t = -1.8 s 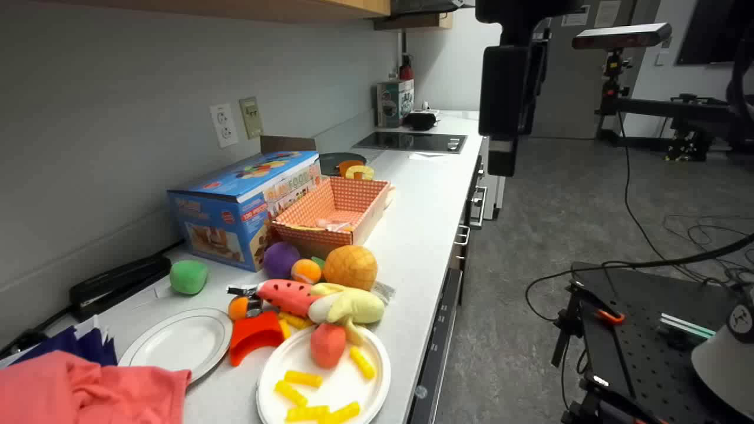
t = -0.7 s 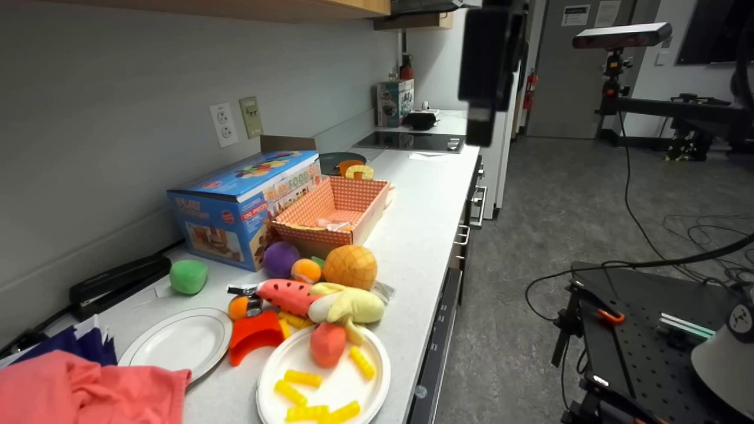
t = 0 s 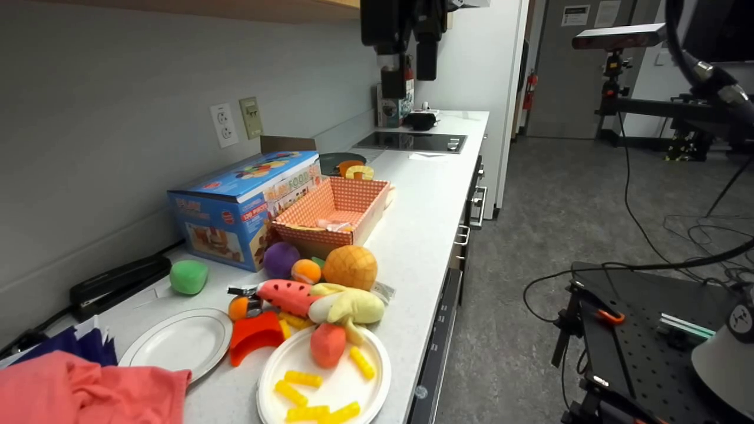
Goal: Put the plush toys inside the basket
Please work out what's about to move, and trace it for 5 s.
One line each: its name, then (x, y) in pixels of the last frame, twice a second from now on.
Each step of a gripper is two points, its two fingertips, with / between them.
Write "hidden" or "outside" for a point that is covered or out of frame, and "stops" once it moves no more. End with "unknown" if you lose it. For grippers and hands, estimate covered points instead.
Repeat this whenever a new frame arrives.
yellow plush banana: (348, 307) (348, 307) (348, 307) (348, 307) (347, 308) (346, 309) (339, 282) (339, 232) (334, 179) (326, 163) (318, 219)
white plate with toy fries: (324, 379) (324, 379) (324, 379) (324, 379) (324, 380) (324, 382) (335, 383) stops
gripper: (424, 78)/(394, 95) (386, 154)/(357, 181) (380, 253)/(362, 287) (372, 253)/(356, 289) (358, 272)/(353, 310) (358, 302)/(360, 333) (352, 305)/(352, 316) (348, 237)/(347, 242) (341, 188)/(338, 191) (336, 168)/(326, 173) (336, 176)/(306, 190)

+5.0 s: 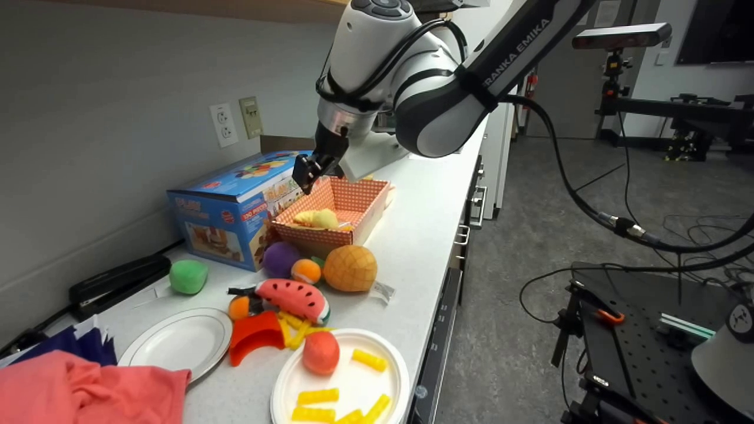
plush pineapple: (349, 267) (349, 267) (349, 267) (349, 267) (349, 267) (349, 261) (348, 227) (348, 193) (348, 169) (346, 168) (347, 188)
gripper: (336, 176)/(306, 190) (346, 200)/(317, 224) (374, 214)/(351, 242) (376, 218)/(353, 245) (371, 233)/(349, 262) (362, 250)/(342, 275) (360, 252)/(353, 262) (363, 201)/(359, 206) (353, 154)/(348, 158) (351, 167)/(346, 171) (354, 171)/(332, 184)

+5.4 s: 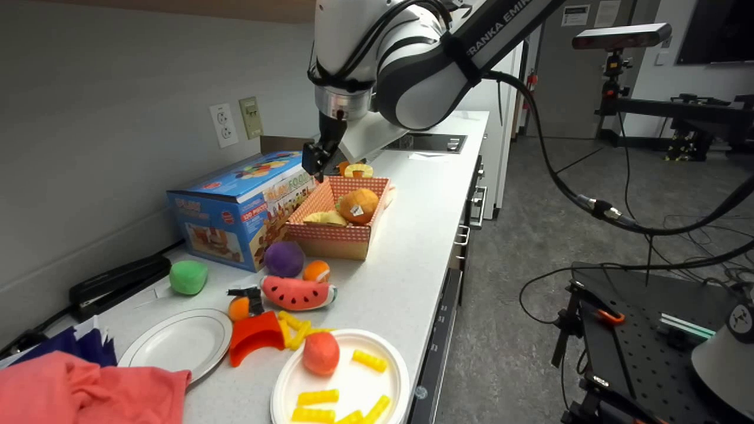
plush watermelon slice: (297, 292) (297, 292) (297, 292) (297, 293) (297, 295) (299, 287) (310, 245) (321, 203) (333, 181) (335, 205) (324, 212)
gripper: (351, 159)/(319, 178) (322, 184)/(293, 209) (314, 233)/(294, 265) (314, 255)/(297, 288) (300, 272)/(285, 309) (296, 287)/(289, 304) (296, 260)/(294, 264) (308, 192)/(306, 195) (331, 178)/(328, 181) (338, 190)/(323, 201) (326, 166)/(296, 188)

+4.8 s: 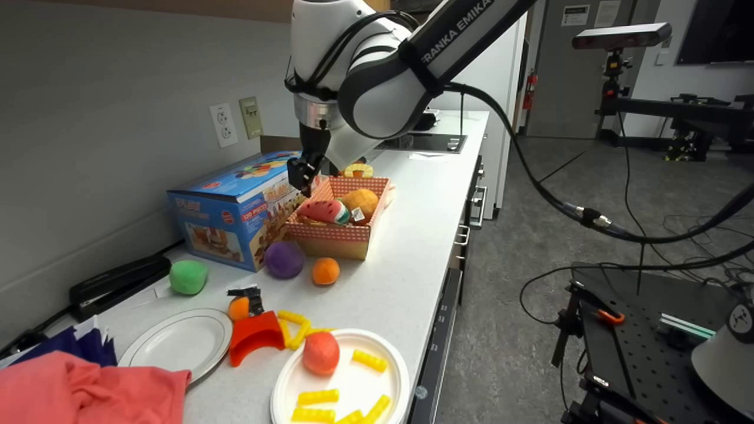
red plush apple: (320, 352) (320, 352) (320, 352) (320, 352) (320, 352) (320, 352) (314, 331) (297, 281) (308, 238) (327, 198) (333, 184)
gripper: (332, 175)/(307, 193) (320, 185)/(290, 211) (337, 255)/(316, 295) (347, 290)/(337, 335) (340, 313)/(337, 363) (330, 326)/(328, 372) (326, 342)/(325, 359) (306, 297)/(304, 304) (305, 189)/(302, 193) (330, 167)/(326, 170) (348, 177)/(332, 186)

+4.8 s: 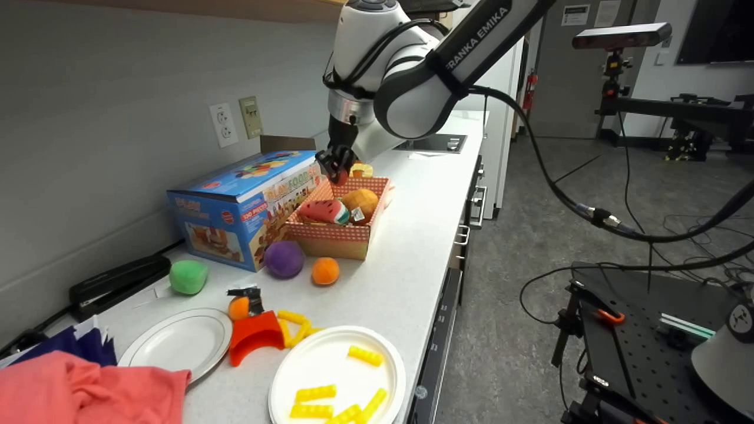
red plush apple: (338, 173) (325, 198) (325, 198) (325, 198) hidden hidden hidden hidden hidden hidden (325, 193)
small plush orange: (325, 271) (325, 271) (325, 271) (325, 271) (325, 271) (325, 271) (325, 271) (327, 271) (326, 269) (318, 246) (323, 179)
gripper: (343, 174)/(334, 180) (350, 172)/(324, 186) (330, 174)/(298, 193) (314, 221)/(282, 249) (329, 238)/(301, 266) (330, 240)/(303, 267) (333, 249)/(308, 276) (340, 260)/(318, 287) (332, 270)/(323, 281) (319, 248)/(313, 255) (323, 182)/(316, 187)

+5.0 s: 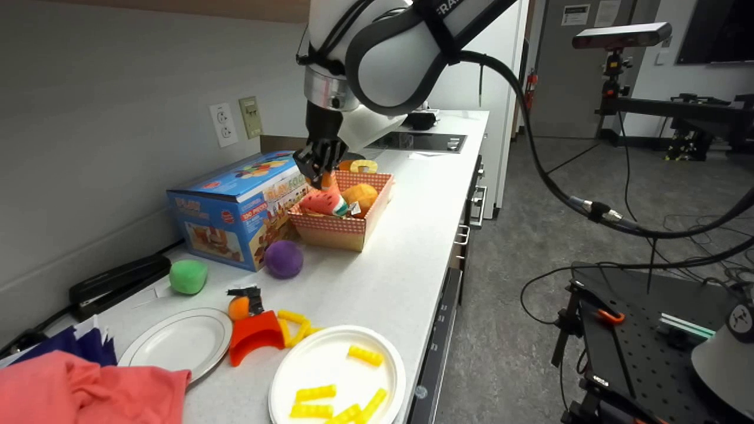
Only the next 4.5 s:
small plush orange: (323, 179) (340, 168) (343, 183) (328, 194) (328, 194) (328, 194) hidden hidden hidden hidden
gripper: (323, 182)/(316, 187) (343, 168)/(336, 172) (356, 173)/(335, 183) (353, 169)/(322, 184) (318, 184)/(286, 205) (301, 200)/(271, 225) (304, 207)/(275, 234) (295, 219)/(267, 247) (288, 222)/(260, 249) (292, 232)/(266, 259)

